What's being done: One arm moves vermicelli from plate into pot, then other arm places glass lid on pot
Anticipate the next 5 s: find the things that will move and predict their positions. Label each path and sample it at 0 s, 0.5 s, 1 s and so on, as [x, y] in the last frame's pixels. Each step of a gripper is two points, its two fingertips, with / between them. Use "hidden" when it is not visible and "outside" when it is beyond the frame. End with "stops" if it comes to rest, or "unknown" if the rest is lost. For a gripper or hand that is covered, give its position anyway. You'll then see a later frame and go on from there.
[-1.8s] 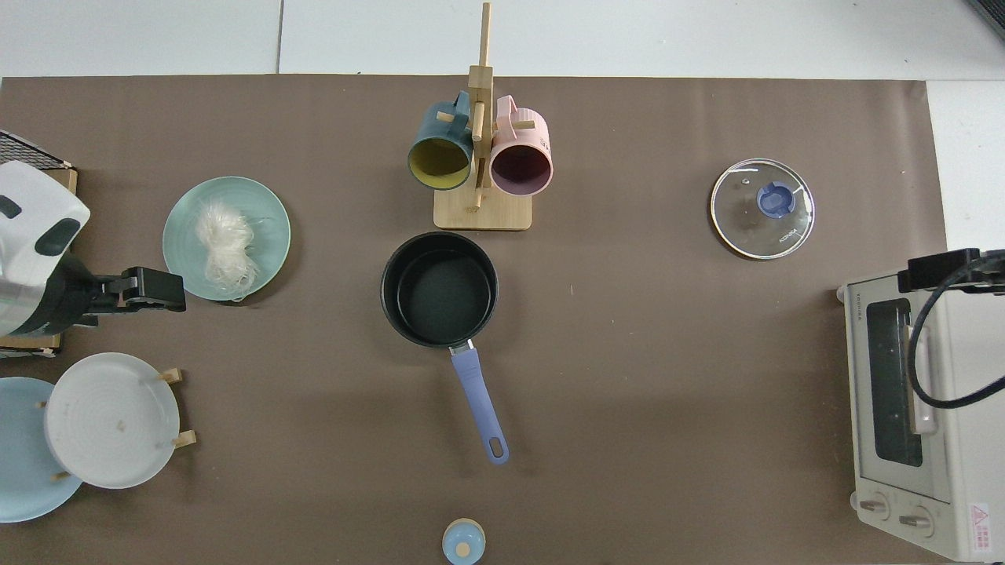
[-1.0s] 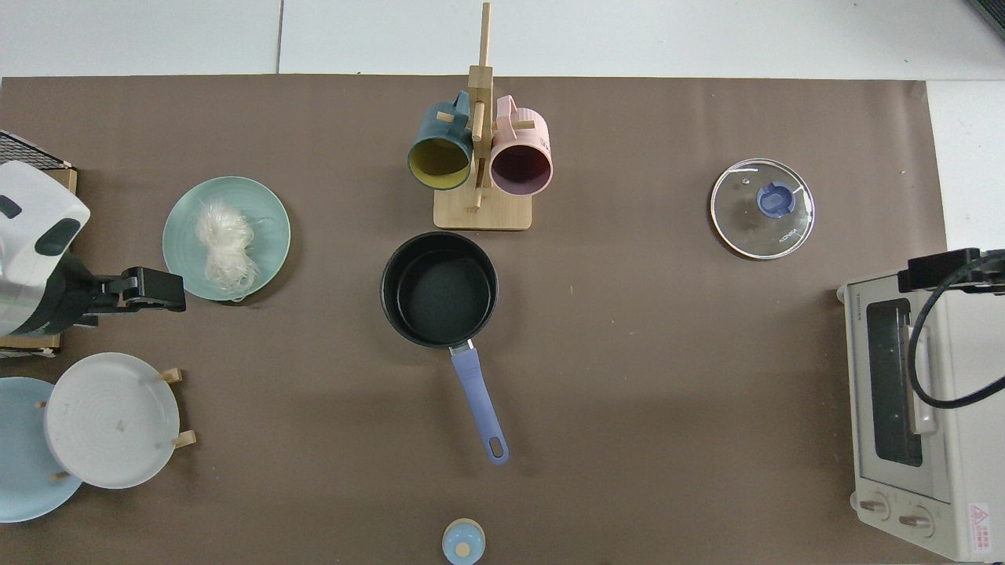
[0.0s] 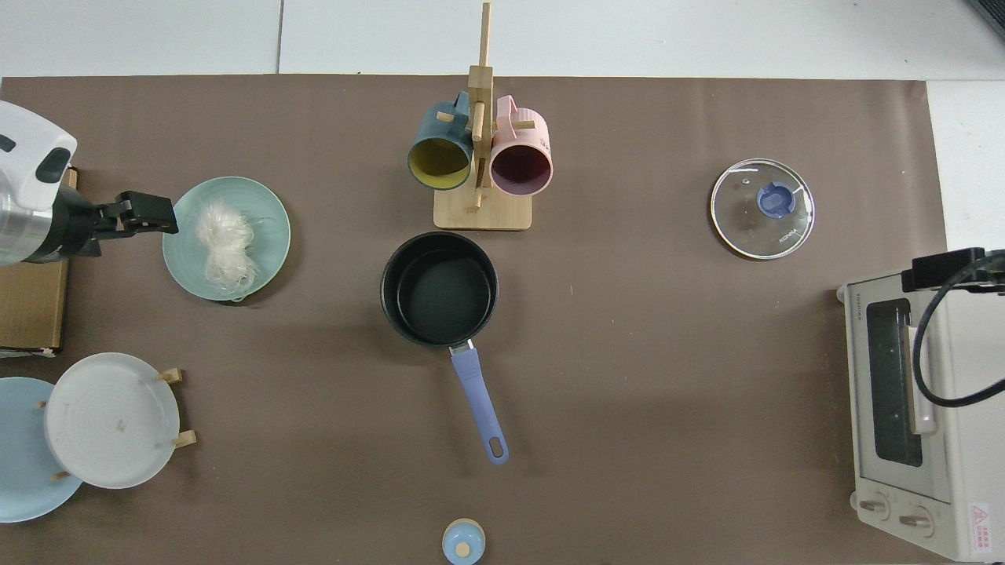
white vermicelli bundle: [226, 248] [226, 248] [229, 251] [229, 256] [225, 256] [238, 256] [304, 270] [434, 323] [443, 323] [448, 319] [448, 313]
glass lid with blue knob: [762, 209] [762, 209] [762, 209] [762, 209] [762, 209] [762, 209] [762, 209] [760, 209] [764, 205] [779, 185] [779, 189]
robot's left gripper: [174, 193]/[111, 223] [213, 195]/[163, 230] [258, 227]/[208, 256] [256, 231]/[204, 255] [248, 233]/[219, 246] [248, 220]/[222, 234] [387, 251]/[360, 266] [446, 289]/[421, 300] [461, 291]/[437, 301] [460, 288]/[439, 298] [458, 266]/[406, 291]
robot's right gripper: outside/[925, 265] [967, 211]/[887, 205] [886, 169]/[819, 166] [834, 159]/[774, 160] [800, 175]/[745, 179] [789, 189]/[737, 198] [792, 200]/[741, 211] [791, 203]/[749, 211] [780, 193]/[756, 199] [801, 183]/[774, 189] [801, 197]/[773, 203]

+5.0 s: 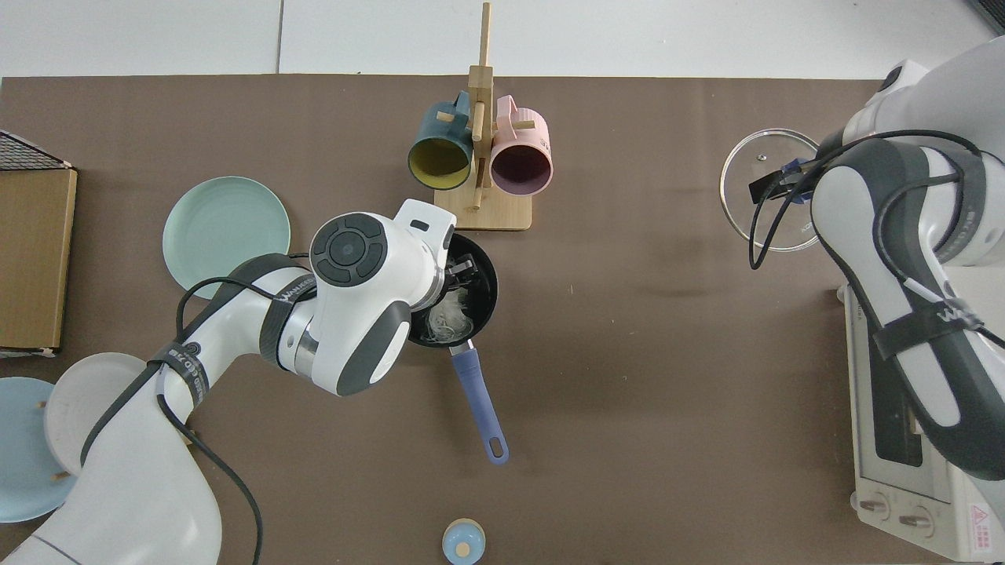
white vermicelli bundle: [448, 312] [438, 294] [438, 293] [438, 293] hidden hidden hidden hidden hidden hidden hidden
glass lid with blue knob: [779, 190] [785, 205] [652, 248] [548, 288] [472, 310] hidden [440, 293] stops
robot's left gripper: [453, 263]/[401, 289] [340, 232]/[271, 256] [197, 256]/[114, 271] [177, 263]/[95, 278] stops
robot's right gripper: [803, 198]/[774, 204] [779, 219]/[749, 223] [683, 245]/[652, 243] [579, 291]/[547, 288] [502, 319]/[471, 311] [460, 304]/[432, 295] [457, 293]/[430, 284] [451, 291]/[425, 281] [451, 290]/[425, 280] [452, 292]/[426, 282] [465, 297]/[424, 281]

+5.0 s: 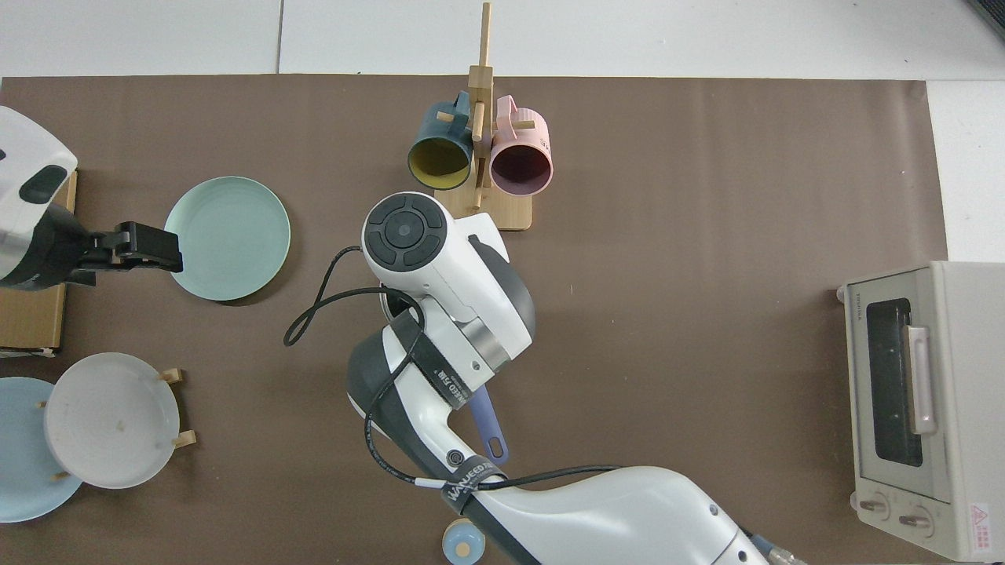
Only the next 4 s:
robot's right gripper: [463, 297]/[425, 282] [472, 289]/[416, 265] [494, 251]/[427, 224] [612, 218]/[540, 201] [793, 183]/[721, 175] [919, 174]/[841, 168] outside/[926, 207] outside/[949, 264] [996, 283]/[913, 275]

